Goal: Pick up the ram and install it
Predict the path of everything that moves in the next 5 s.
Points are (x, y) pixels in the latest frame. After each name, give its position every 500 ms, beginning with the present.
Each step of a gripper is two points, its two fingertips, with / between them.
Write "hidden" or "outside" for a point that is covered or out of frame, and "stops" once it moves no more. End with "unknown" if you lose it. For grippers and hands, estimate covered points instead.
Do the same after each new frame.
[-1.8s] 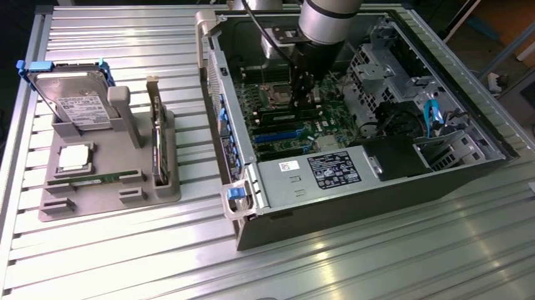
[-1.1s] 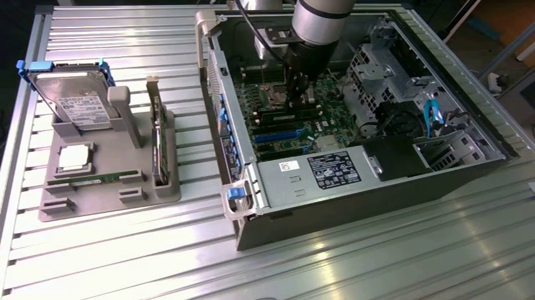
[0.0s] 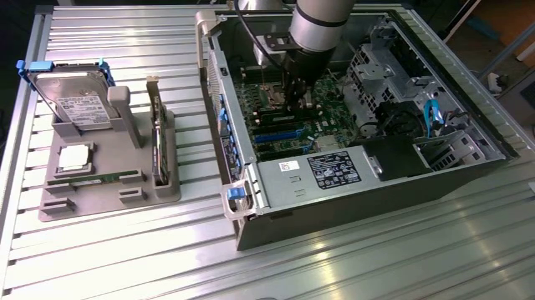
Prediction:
gripper: (288, 113)/(288, 113) (288, 113)/(288, 114) (288, 114)/(289, 114) (289, 113)/(289, 114) (289, 113)/(289, 113) (290, 112)/(290, 112) (290, 111)/(290, 111) (289, 111)/(289, 111) (279, 112)/(279, 112) (275, 113)/(275, 113) (272, 113)/(272, 113)

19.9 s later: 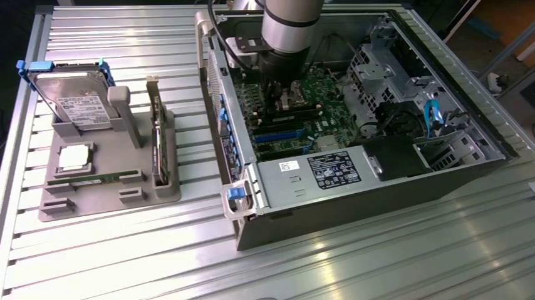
gripper: (269, 116)/(270, 116) (269, 116)/(269, 116) (270, 115)/(270, 115) (271, 111)/(271, 112) (271, 108)/(271, 109) (272, 106)/(272, 106) (272, 104)/(272, 104) (273, 103)/(273, 103) (273, 103)/(273, 103) (276, 102)/(276, 102) (282, 102)/(282, 102)

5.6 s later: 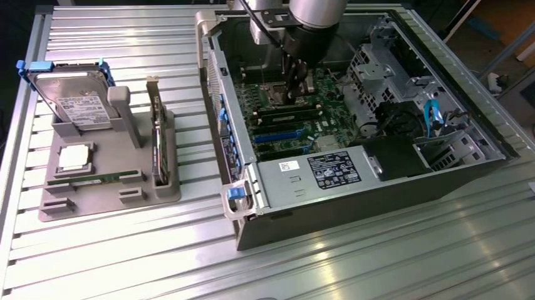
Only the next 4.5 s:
gripper: (289, 101)/(289, 101) (294, 100)/(294, 100) (299, 100)/(299, 100) (302, 99)/(302, 100) (302, 98)/(302, 99) (305, 92)/(305, 92) (308, 84)/(309, 84) (312, 76)/(312, 76) (314, 71)/(314, 71) (316, 67)/(316, 68)

